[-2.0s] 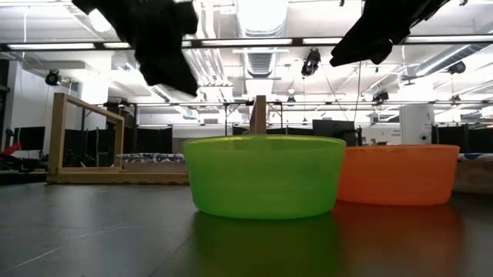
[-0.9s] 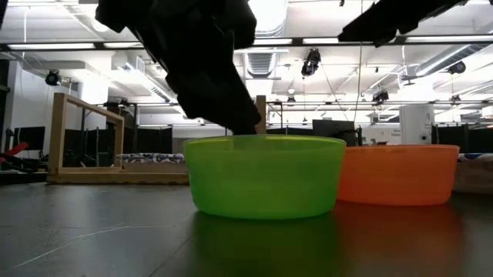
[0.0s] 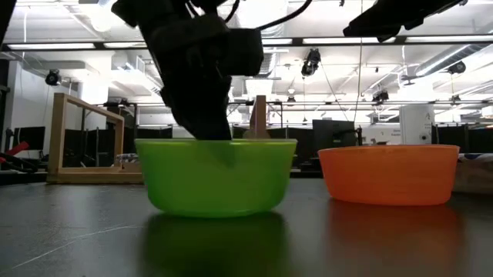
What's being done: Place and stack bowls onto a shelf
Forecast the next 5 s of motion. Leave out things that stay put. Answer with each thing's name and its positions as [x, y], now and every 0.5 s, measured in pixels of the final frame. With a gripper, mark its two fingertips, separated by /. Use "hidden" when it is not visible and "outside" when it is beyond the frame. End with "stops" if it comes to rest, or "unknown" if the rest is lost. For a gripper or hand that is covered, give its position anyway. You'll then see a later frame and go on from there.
green plastic bowl: [216, 177] [214, 99] [217, 113] [219, 126] [220, 137] [221, 144] [221, 150] [221, 150] [221, 154] [220, 160] [220, 160]
left gripper: [230, 167]/[233, 163] [223, 101]/[226, 99] [218, 111]/[221, 109] [213, 122]/[216, 120] [211, 130]/[215, 128] [212, 134]/[216, 131] [206, 135]/[212, 132] [204, 135]/[209, 134] [208, 141]/[212, 139] [214, 123]/[218, 120] [235, 58]/[239, 54]
right gripper: [344, 35]/[344, 30] [344, 35]/[344, 30] [344, 35]/[344, 30] [344, 35]/[344, 30] [344, 35]/[344, 30] [344, 36]/[344, 30] [344, 36]/[344, 31] [344, 36]/[344, 31] [344, 36]/[344, 31] [353, 60]/[351, 55] [377, 120]/[368, 116]

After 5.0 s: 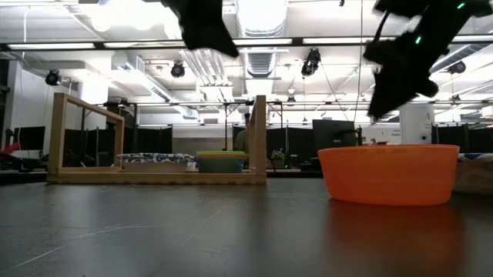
patterned paper bowl: hidden hidden hidden [369, 147] [356, 112] [343, 77] [303, 55] [246, 42] [192, 47] [149, 124] [153, 146]
left gripper: [235, 58]/[239, 54] [227, 37]/[232, 32] [229, 36]/[234, 31] [236, 32]/[240, 27] [264, 20]/[268, 16] [292, 9]/[295, 5] [273, 3]/[276, 0] [222, 3]/[226, 0] [178, 20]/[182, 18] [162, 109]/[166, 106] [167, 136]/[170, 133]
right gripper: [377, 120]/[368, 116] [377, 162]/[369, 157] [371, 157]/[364, 153] [365, 143]/[360, 139] [363, 86]/[359, 82] [361, 29]/[359, 24] outside outside outside [362, 28]/[358, 28] [363, 30]/[359, 29]

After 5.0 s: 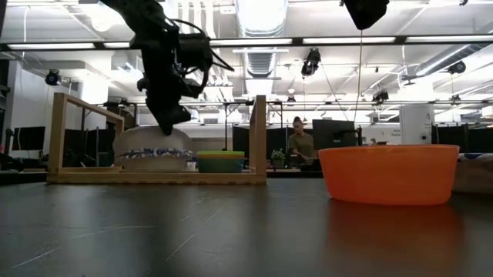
orange plastic bowl: [389, 175] [389, 175] [389, 175] [389, 175] [389, 175] [389, 175] [385, 171] [357, 152] [295, 110] [233, 68] [220, 85]
patterned paper bowl: [153, 146] [153, 160] stops
left gripper: [167, 136]/[170, 133] [167, 144]/[171, 141] [207, 80]/[211, 75] [250, 85]/[258, 78] [291, 109]/[305, 100] [333, 133]/[351, 122] [336, 155]/[348, 147] [315, 150]/[320, 145] [270, 105]/[274, 101] [225, 60]/[229, 57] [214, 74]/[218, 71]
right gripper: [363, 30]/[359, 29] [366, 35]/[362, 34] [378, 42]/[375, 40] [385, 36]/[381, 34] [391, 27]/[386, 25] [396, 18]/[391, 16] stops

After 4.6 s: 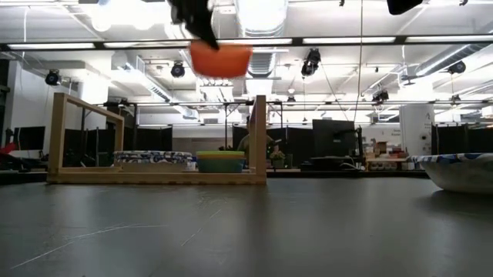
orange plastic bowl: [220, 60] [220, 92] [220, 123] [220, 150] [220, 157] stops
patterned paper bowl: [471, 172] [471, 172] [471, 172] [471, 172] [471, 172] [471, 172] [471, 172] [445, 153] [371, 86] [304, 32] [272, 36]
left gripper: [216, 51]/[220, 48] [214, 79]/[218, 77] [212, 108]/[217, 106] [211, 129]/[216, 127] [215, 110]/[221, 106] [222, 71]/[227, 65] [221, 59]/[227, 51] [231, 48]/[237, 39] [243, 32]/[250, 23] outside outside
right gripper: [395, 15]/[391, 13] [395, 15]/[391, 14] [396, 16]/[391, 14] [396, 17]/[391, 15] [394, 32]/[389, 29] [410, 80]/[405, 77] [475, 144]/[470, 137] [451, 140]/[448, 132] [412, 83]/[410, 76] outside outside

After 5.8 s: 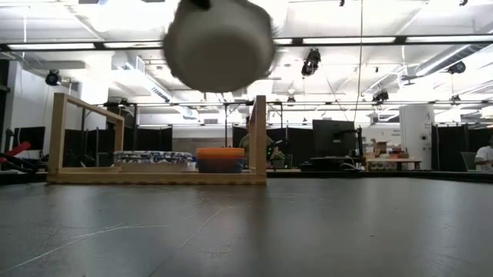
patterned paper bowl: [220, 42] [166, 82] [150, 123] [150, 143] [153, 156] stops
left gripper: [206, 10]/[210, 6] [176, 69]/[180, 66] [167, 111]/[171, 108] [175, 95]/[179, 91] [187, 65]/[192, 60] [139, 29]/[142, 25] [123, 49]/[125, 44] [126, 67]/[127, 62] [127, 79]/[128, 75] stops
right gripper: outside [363, 12]/[359, 10] [364, 17]/[360, 15] [350, 28]/[347, 24] [331, 40]/[330, 34] [358, 46]/[357, 41] [383, 31]/[381, 25] [394, 24]/[393, 18] [400, 34]/[400, 28] [395, 60]/[395, 55] [387, 68]/[387, 62]

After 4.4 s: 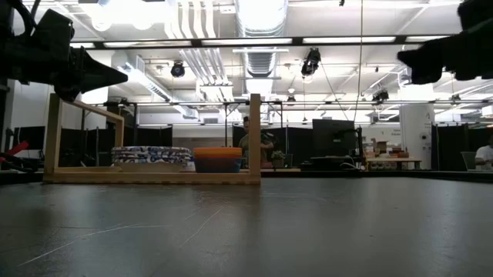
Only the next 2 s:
right gripper: [398, 58]/[398, 53] [387, 68]/[387, 62] stops

